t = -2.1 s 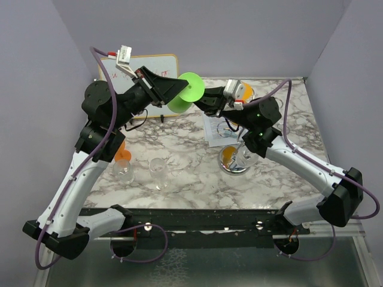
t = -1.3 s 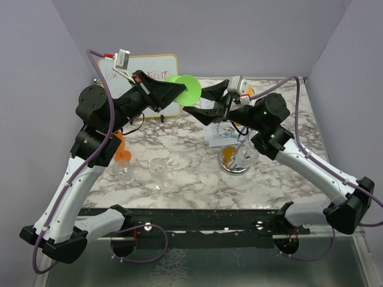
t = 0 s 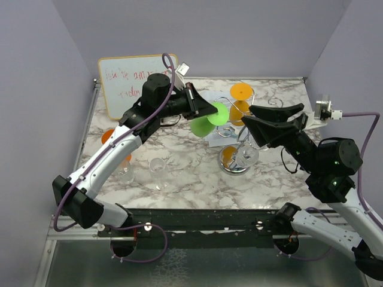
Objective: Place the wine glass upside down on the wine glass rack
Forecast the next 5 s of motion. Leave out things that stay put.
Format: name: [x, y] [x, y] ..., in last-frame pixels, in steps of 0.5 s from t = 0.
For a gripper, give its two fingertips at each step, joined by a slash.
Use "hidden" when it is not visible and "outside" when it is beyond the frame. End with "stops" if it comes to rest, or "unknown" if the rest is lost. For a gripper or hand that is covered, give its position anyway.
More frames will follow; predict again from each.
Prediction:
green wine glass: [208, 121] [214, 118] [220, 115] [219, 112] [214, 107] [211, 110] [210, 114] [211, 117] [214, 117] [216, 117] [218, 118]
robot's left gripper: [217, 109]/[217, 109] [224, 105]/[224, 105] [228, 101]/[228, 101] [229, 98]/[229, 98] [221, 91]/[221, 91] [217, 95]/[217, 95] [218, 99]/[218, 99] [216, 103]/[217, 103] [207, 106]/[217, 101] [194, 110]/[210, 106] [164, 121]/[184, 123]
robot's right gripper: [243, 115]/[250, 105] [247, 117]/[253, 107] [246, 117]/[252, 108] [249, 118]/[255, 108] [251, 119]/[256, 108] [250, 119]/[255, 109] [248, 119]/[253, 109] [246, 118]/[251, 109] [243, 118]/[249, 109] [246, 118]/[251, 111] [241, 117]/[247, 110]

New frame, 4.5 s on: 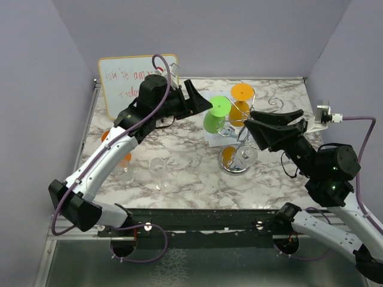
orange wine glass: [117, 146] [117, 146] [117, 146] [117, 146] [119, 144] [133, 132] [142, 108] [150, 76] [166, 58] [199, 59] [203, 62]
robot's left gripper: [199, 110]/[212, 105] [170, 118]/[190, 120] [138, 137]/[160, 135] [117, 133]/[130, 128] [120, 138]/[123, 137] [132, 127]/[132, 127] [142, 100]/[142, 100] [140, 71]/[140, 71] [155, 56]/[155, 56] [178, 55]/[178, 55] [185, 60]/[185, 60]
robot's right gripper: [246, 119]/[251, 111] [241, 117]/[247, 110] [241, 117]/[247, 110] [253, 120]/[258, 112] [252, 119]/[257, 112] [249, 118]/[254, 111] [250, 116]/[257, 110] [231, 104]/[238, 101] [214, 82]/[217, 83] [224, 66]/[222, 71] [224, 55]/[222, 61]

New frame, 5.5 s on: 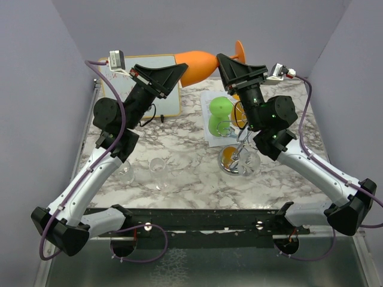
orange wine glass: [207, 65] [204, 70] [199, 77] [189, 92] [186, 99] [180, 96] [172, 93] [165, 90] [172, 94] [179, 93] [184, 80]
robot's left gripper: [186, 63]/[186, 63] [185, 68]/[186, 68] [160, 90]/[173, 85] [147, 84]/[163, 84] [179, 89]/[187, 90] [185, 86]/[187, 86] [186, 88]/[186, 88] [172, 89]/[172, 89] [177, 93]/[177, 93] [183, 93]/[183, 93] [181, 90]/[185, 93]
robot's right gripper: [219, 55]/[218, 59] [219, 57]/[219, 57] [211, 64]/[211, 64] [192, 85]/[193, 84] [187, 95]/[187, 94] [181, 95]/[182, 94] [178, 99]/[181, 91] [187, 115]/[191, 93] [195, 110]/[196, 98] [189, 97]/[189, 94] [189, 87]/[190, 87]

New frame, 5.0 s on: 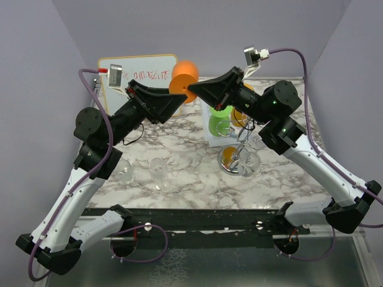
orange wine glass: [184, 80] [211, 56] [258, 48] [264, 70] [267, 91] [264, 105] [267, 113] [277, 115] [275, 117] [272, 118] [269, 117]
robot's left gripper: [180, 90]/[186, 94] [175, 89]/[187, 93] [173, 92]/[187, 94] [179, 98]/[193, 99] [181, 103]/[196, 103] [181, 105]/[195, 105] [180, 106]/[195, 105] stops
robot's right gripper: [190, 85]/[190, 84] [207, 63]/[207, 63] [245, 49]/[246, 49] [270, 64]/[271, 64] [267, 80]/[267, 80] [262, 99]/[262, 99] [272, 103]/[272, 103] [283, 102]/[283, 102] [282, 99]/[283, 101] [282, 95]/[288, 105] [292, 99]/[298, 109]

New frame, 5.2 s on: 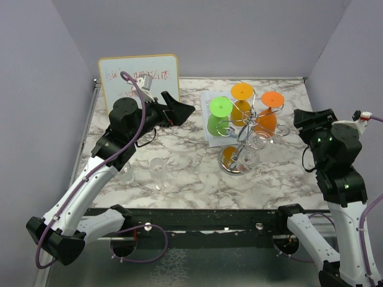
green wine glass: [219, 118] [220, 118] [220, 118] [216, 116] [205, 112] [196, 110] stops
orange wine glass: [268, 116] [268, 116] [268, 116] [262, 111] [250, 103] [243, 99] stops
clear wine glass: [159, 173] [159, 173] [159, 173] [159, 173] [159, 173] [159, 173] [162, 171] [173, 152] [204, 141] [231, 100] [267, 81]
chrome wine glass rack: [244, 135] [244, 135] [244, 135] [241, 132] [231, 124] [225, 121] stops
yellow wine glass: [241, 106] [241, 106] [241, 106] [236, 104] [224, 98] [216, 94] stops
round clear wine glass: [251, 152] [251, 152] [251, 152] [250, 148] [242, 141] [237, 135] stops
printed paper sheet: [224, 118] [224, 118] [224, 118] [224, 116] [225, 112] stops
robot's left gripper: [178, 108]/[194, 107] [170, 118]/[188, 116] [152, 133]/[172, 131] [141, 150]/[162, 149] [141, 162]/[155, 162] [143, 166]/[155, 167] [152, 164]/[152, 164] [159, 146]/[159, 146] [189, 140]/[189, 140] [206, 96]/[206, 96] [238, 71]/[238, 71]
robot's right gripper: [298, 110]/[305, 120] [286, 147]/[291, 158] [255, 169]/[260, 181] [241, 159]/[246, 168] [233, 152]/[238, 159] [229, 148]/[234, 155] [243, 148]/[249, 157] [263, 143]/[270, 153] [272, 132]/[279, 141] [281, 127]/[287, 131] [273, 119]/[276, 115]

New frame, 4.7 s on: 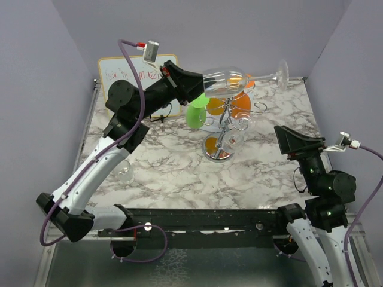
clear wine glass: [239, 81] [281, 81] [290, 89] [288, 94] [287, 96] [282, 112] [261, 141] [255, 147] [260, 137] [257, 125] [256, 115]
robot's left gripper: [216, 77]/[216, 77] [259, 80]/[259, 80] [264, 85]/[264, 85] [263, 89]/[263, 89] [258, 92]/[261, 95] [224, 105]/[234, 121] [213, 123]/[223, 140] [213, 126]/[225, 141] [195, 119]/[213, 127] [191, 119]/[210, 126] [193, 121]/[213, 128]
robot's right gripper: [277, 125]/[282, 125] [278, 110]/[278, 105] [296, 98]/[290, 92] [301, 89]/[297, 85] [299, 87]/[298, 86] [297, 101]/[297, 100] [257, 140]/[257, 139] [246, 148]/[247, 147] [268, 121]/[269, 121] [267, 112]/[268, 112] [255, 110]/[255, 109]

